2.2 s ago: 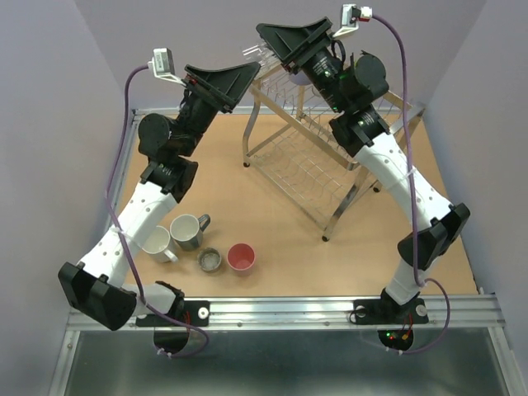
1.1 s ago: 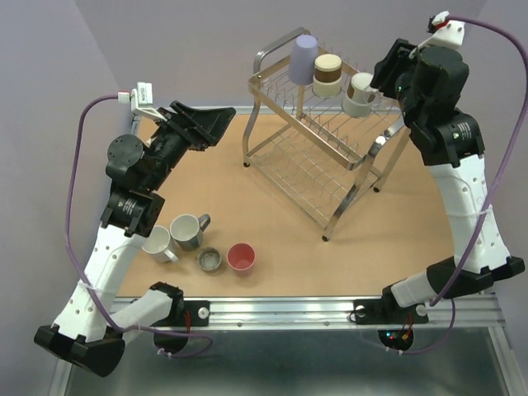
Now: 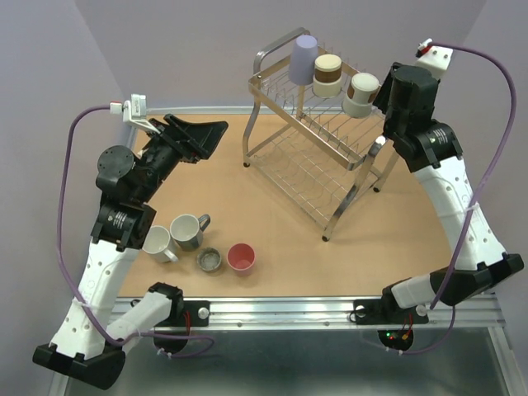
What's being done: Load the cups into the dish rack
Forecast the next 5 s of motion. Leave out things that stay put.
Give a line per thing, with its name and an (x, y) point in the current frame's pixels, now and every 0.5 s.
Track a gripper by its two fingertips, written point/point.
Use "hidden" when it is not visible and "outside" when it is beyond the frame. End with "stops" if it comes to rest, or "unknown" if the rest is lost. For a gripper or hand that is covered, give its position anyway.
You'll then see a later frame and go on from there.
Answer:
robot's left gripper: (210, 124)/(225, 122) (207, 125)/(224, 123) (209, 128)/(225, 125) (211, 125)/(227, 123) (213, 126)/(229, 123) (214, 127)/(231, 124) (210, 128)/(228, 125) (194, 181)/(214, 174) (190, 228)/(209, 222) (194, 233)/(204, 230) (200, 234)/(201, 233)
robot's right gripper: (391, 88)/(410, 95) (389, 82)/(407, 90) (386, 80)/(404, 87) (387, 81)/(405, 88) (388, 83)/(406, 91) (383, 80)/(415, 94) (388, 80)/(421, 93) (358, 73)/(389, 79) (342, 81)/(369, 81) stops

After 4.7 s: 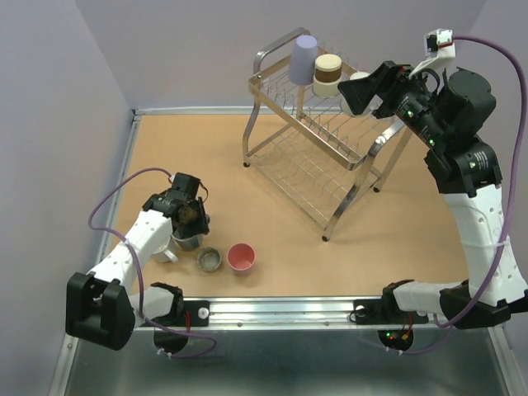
blue-grey mug: (188, 232) (197, 199) (217, 121) (247, 70) (262, 41) (268, 47) (266, 52) (260, 68) (295, 59) (301, 63) (298, 71)
robot's left gripper: (197, 235)/(206, 233) (202, 226)/(204, 226) (222, 123)/(224, 122) (233, 52)/(232, 50) (246, 38)/(243, 37) (254, 43)/(251, 42) (255, 50)/(252, 49) (246, 82)/(230, 74) (216, 115)/(205, 109) (212, 124)/(205, 118) (211, 129)/(205, 124)
robot's right gripper: (340, 83)/(368, 80) (341, 85)/(370, 82) (321, 58)/(338, 61) (303, 29)/(304, 34) (274, 35)/(279, 36) (267, 29)/(272, 29) (262, 32)/(268, 33) (255, 46)/(267, 49) (285, 37)/(308, 42) (289, 43)/(316, 44) (285, 53)/(312, 51)

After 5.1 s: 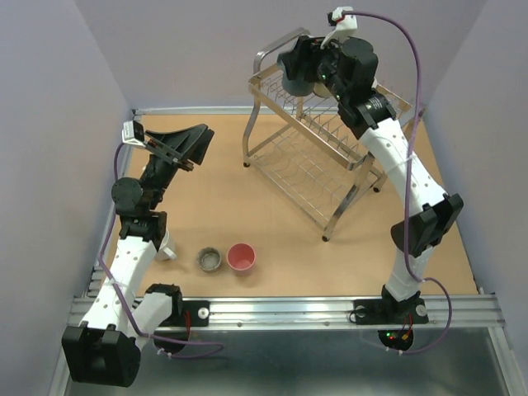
blue-grey mug: (298, 72) (303, 83) stops
pink cup: (241, 259) (241, 259) (241, 259) (241, 259) (241, 259) (241, 259) (241, 259) (244, 255) (257, 153) (263, 74) (269, 55)
robot's left gripper: (210, 129)/(204, 124) (209, 129)/(204, 124) (209, 130)/(204, 125) (210, 133)/(206, 128) (215, 145)/(221, 141) (233, 238)/(242, 237) (225, 247)/(235, 247) (231, 252)/(231, 252) (243, 166)/(243, 166) (239, 78)/(239, 78) (246, 62)/(246, 62)
robot's right gripper: (286, 54)/(313, 51) (288, 70)/(315, 66) (287, 70)/(317, 64) (288, 62)/(318, 57) (341, 39)/(377, 35) (367, 77)/(400, 78) (359, 82)/(392, 84) (357, 82)/(390, 84) (346, 60)/(376, 62) (302, 38)/(308, 49) (299, 27)/(293, 41)

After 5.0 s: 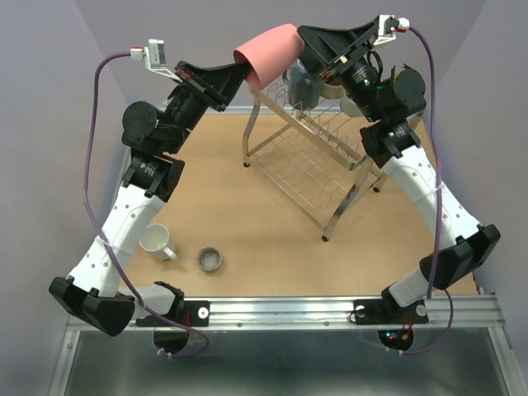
pink cup: (269, 55) (293, 55) (302, 61) (331, 73) (336, 99) (338, 100) (337, 102) (337, 107) stops
robot's left gripper: (246, 62)/(246, 62) (273, 60)/(273, 60) (265, 73)/(284, 72) (198, 121)/(225, 115) (190, 171)/(217, 163) (187, 174)/(214, 166) (187, 176)/(213, 169) (188, 176)/(214, 169) (189, 182)/(215, 177) (214, 231)/(237, 230) (213, 252)/(235, 251)
robot's right gripper: (299, 27)/(293, 41) (297, 27)/(291, 37) (299, 27)/(296, 37) (333, 45)/(352, 50) (325, 76)/(351, 75) (326, 78)/(353, 75) (325, 80)/(351, 76) (323, 84)/(357, 78) (352, 56)/(393, 53) (383, 58)/(425, 62) (369, 73)/(407, 76)

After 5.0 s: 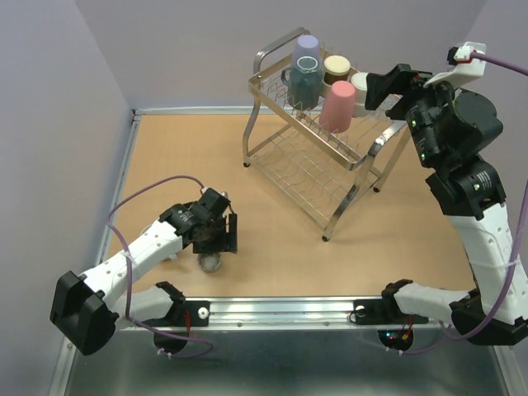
small speckled cup: (210, 260) (210, 260) (216, 247) (243, 112) (250, 68) (252, 68) hidden hidden hidden (260, 61) (273, 69)
robot's left gripper: (213, 252)/(235, 251) (219, 256)/(232, 256) (226, 256)/(226, 256) (249, 109)/(249, 109) (247, 74)/(247, 74) (245, 73)/(245, 73) (259, 66)/(259, 66) (272, 62)/(272, 62) (269, 65)/(269, 65) (262, 69)/(262, 69) (263, 79)/(272, 85)
robot's right gripper: (369, 73)/(407, 76) (376, 70)/(414, 74) (386, 69)/(425, 74) (351, 40)/(377, 44) (298, 21)/(305, 34) (265, 34)/(271, 46) (246, 35)/(255, 45) (238, 37)/(250, 47) (241, 35)/(253, 45) stops

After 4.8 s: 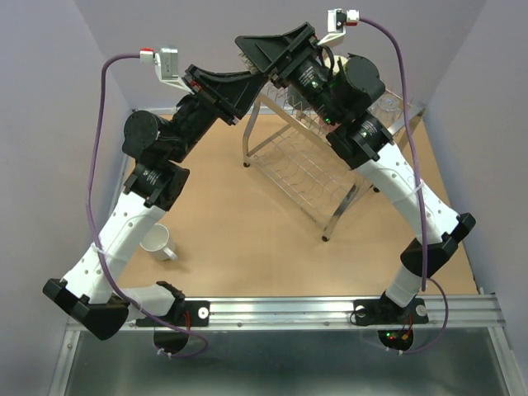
small speckled cup: (259, 62) (293, 79) (339, 101) hidden hidden hidden hidden hidden (366, 127) (367, 132) (367, 133)
robot's left gripper: (262, 72)/(266, 74) (257, 99)/(268, 108) (238, 111)/(250, 119) (241, 125)/(252, 131) (231, 136)/(241, 142) (236, 139)/(247, 144) (237, 139)/(248, 144) (238, 141)/(249, 146) (235, 142)/(246, 147) (235, 142)/(246, 147) (223, 146)/(235, 148)
robot's right gripper: (240, 35)/(250, 44) (252, 27)/(263, 36) (346, 74)/(368, 80) (329, 106)/(357, 108) (350, 101)/(377, 106) (365, 90)/(391, 97) (359, 92)/(385, 98) (357, 95)/(382, 101) (355, 94)/(385, 101) stops

